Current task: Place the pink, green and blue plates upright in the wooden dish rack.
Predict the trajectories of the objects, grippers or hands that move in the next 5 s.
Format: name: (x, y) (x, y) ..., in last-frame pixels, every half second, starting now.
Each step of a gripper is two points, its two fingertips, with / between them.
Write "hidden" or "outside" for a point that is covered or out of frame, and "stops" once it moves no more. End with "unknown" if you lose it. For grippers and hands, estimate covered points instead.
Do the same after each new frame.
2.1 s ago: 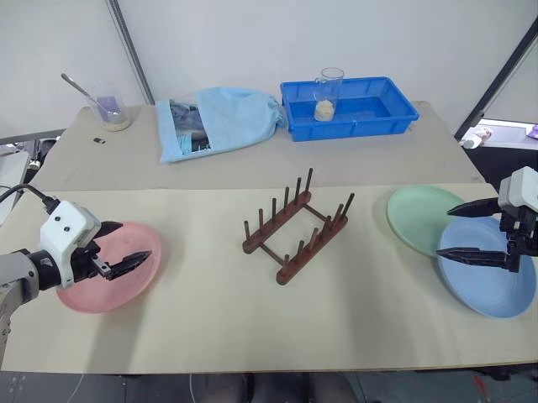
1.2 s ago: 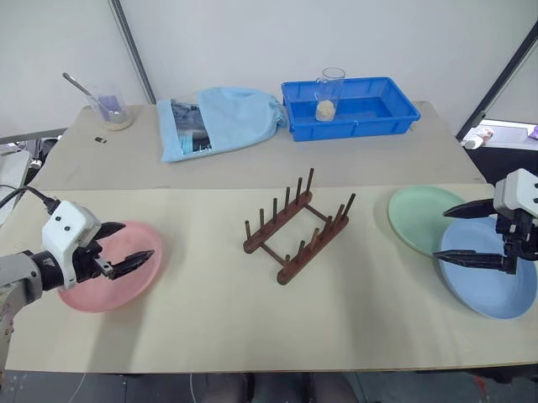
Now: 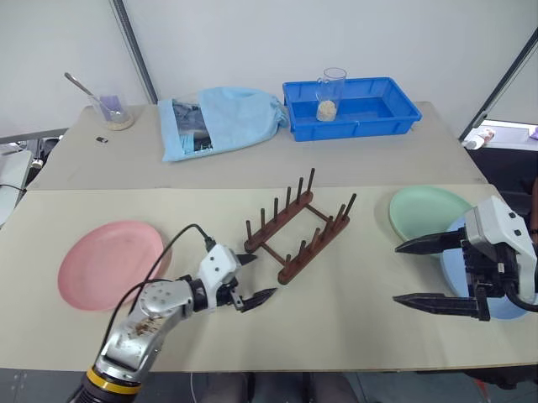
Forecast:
wooden dish rack: (300, 231) (300, 231) (303, 227) (312, 226) (338, 238) (334, 237) stops
left gripper: (257, 257)/(277, 288) (277, 258)/(299, 286) (273, 254)/(286, 274) (274, 252)/(279, 266) (292, 257)/(296, 276) (272, 252)/(277, 284) (260, 275)/(262, 286) (269, 287)/(269, 289) (281, 263)/(281, 266) (283, 253)/(283, 255) (287, 268)/(287, 270)
right gripper: (394, 249)/(393, 298) (376, 253)/(367, 299) (381, 258)/(372, 304) (388, 267)/(377, 314) (396, 277)/(383, 325) (398, 275)/(385, 318) (396, 272)/(390, 301) (383, 276)/(382, 285) (366, 266)/(366, 269) (365, 262)/(365, 265) (366, 269)/(366, 272)

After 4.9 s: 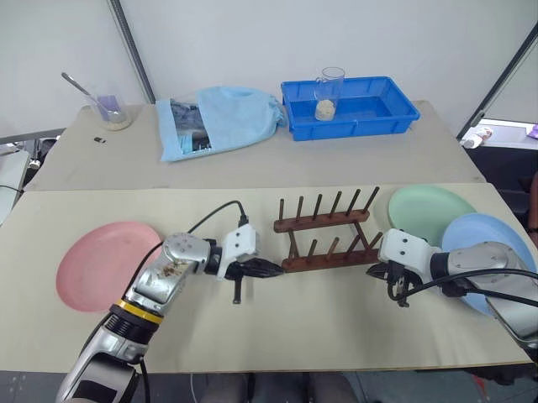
wooden dish rack: (334, 237) (337, 230) (338, 221) (339, 214) (335, 211) stops
pink plate: (110, 266) (110, 266) (110, 266) (110, 266) (110, 266) (110, 266) (110, 266) (113, 265) (133, 239) (171, 175) (232, 149)
left gripper: (284, 269)/(284, 272) (299, 261)/(300, 264) (299, 247)/(300, 249) (297, 243)/(298, 245) (248, 218)/(256, 234) (175, 228)/(183, 254) (106, 250)/(105, 279) (85, 268)/(81, 287) (97, 249)/(97, 257) (126, 185)/(128, 191) (186, 148)/(187, 153)
right gripper: (367, 270)/(367, 273) (362, 265)/(362, 267) (361, 255)/(361, 258) (358, 245)/(358, 249) (356, 238)/(351, 250) (335, 224)/(336, 258) (315, 210)/(323, 258) (292, 194)/(304, 250) (283, 187)/(292, 242) (280, 179)/(284, 233) (240, 170)/(244, 216)

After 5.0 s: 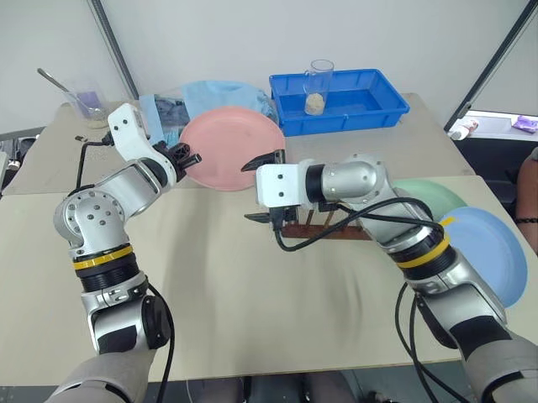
pink plate: (232, 149) (232, 151) (266, 111) (352, 109) (406, 139) (408, 159) (400, 170) (396, 178) stops
left gripper: (186, 148)/(187, 153) (186, 147)/(187, 152) (179, 119)/(203, 132) (233, 147)/(246, 185) (277, 173)/(276, 222) (281, 175)/(278, 225) (284, 175)/(280, 226) (284, 178)/(282, 229) (288, 187)/(284, 238) (293, 194)/(287, 248) (295, 195)/(289, 248)
right gripper: (240, 170)/(244, 216) (245, 186)/(245, 193) (275, 147)/(271, 157) (360, 128)/(352, 135) (411, 142)/(409, 144) (417, 156)/(414, 158) (411, 160)/(407, 161) (434, 141)/(425, 143) (458, 183)/(442, 201) (427, 241)/(407, 272) (414, 241)/(398, 259)

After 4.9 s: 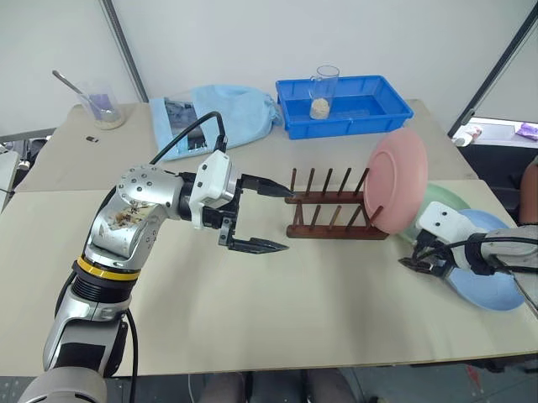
green plate: (433, 222) (431, 217) (424, 204) (421, 163) (484, 49) (409, 39) (375, 117) (364, 148) (360, 164) (356, 179) (356, 179)
blue plate: (482, 259) (491, 265) (494, 268) (494, 268) (494, 268) (494, 268) (494, 268) (494, 268) (494, 268) (494, 268) (499, 271)
left gripper: (295, 195)/(289, 248) (295, 194)/(290, 246) (293, 190)/(289, 241) (288, 180)/(290, 231) (285, 174)/(288, 224) (266, 175)/(268, 223) (267, 173)/(268, 222) (269, 175)/(271, 224) (270, 176)/(272, 226) (272, 178)/(274, 229) (290, 191)/(284, 243)
right gripper: (415, 242)/(398, 260) (411, 235)/(398, 248) (416, 216)/(411, 223) (430, 180)/(425, 185) (465, 85)/(460, 88) (423, 13)/(418, 15) (391, 99)/(386, 101) (382, 119)/(374, 123) (385, 117)/(371, 122) (395, 111)/(374, 117) (452, 203)/(417, 227)

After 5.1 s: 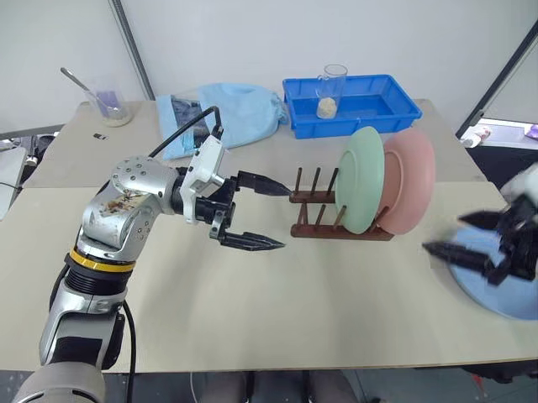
green plate: (356, 179) (356, 179) (356, 179) (356, 179) (354, 179) (349, 177) (348, 177) (360, 177) (372, 179) stops
blue plate: (500, 272) (500, 272) (506, 265) (475, 113) (391, 32) (331, 109) (311, 142) (310, 163) (311, 175) stops
left gripper: (293, 193)/(285, 245) (300, 201)/(291, 253) (298, 196)/(293, 249) (271, 177)/(274, 225) (251, 166)/(259, 211) (248, 178)/(254, 223) (242, 182)/(246, 227) (239, 181)/(244, 226) (235, 182)/(242, 226) (236, 184)/(244, 228) (241, 184)/(248, 229)
right gripper: (458, 218)/(422, 245) (467, 256)/(442, 275) (463, 262)/(457, 266) (448, 110)/(437, 116) (386, 14)/(379, 18) (343, 86)/(338, 89) (323, 119)/(319, 121) (327, 131)/(319, 135) (393, 97)/(364, 114) (415, 180)/(409, 186) (406, 182)/(403, 186)

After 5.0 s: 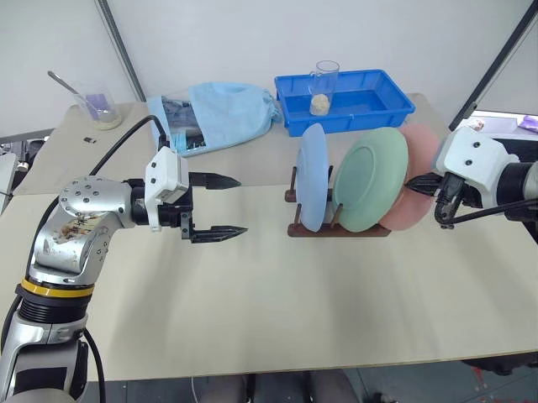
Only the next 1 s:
pink plate: (404, 178) (397, 176) (393, 175)
green plate: (371, 180) (355, 177) (351, 176)
left gripper: (241, 184)/(248, 229) (242, 183)/(249, 228) (199, 190)/(209, 232)
right gripper: (406, 182)/(403, 186) (382, 174)/(380, 176) (411, 143)/(399, 164)

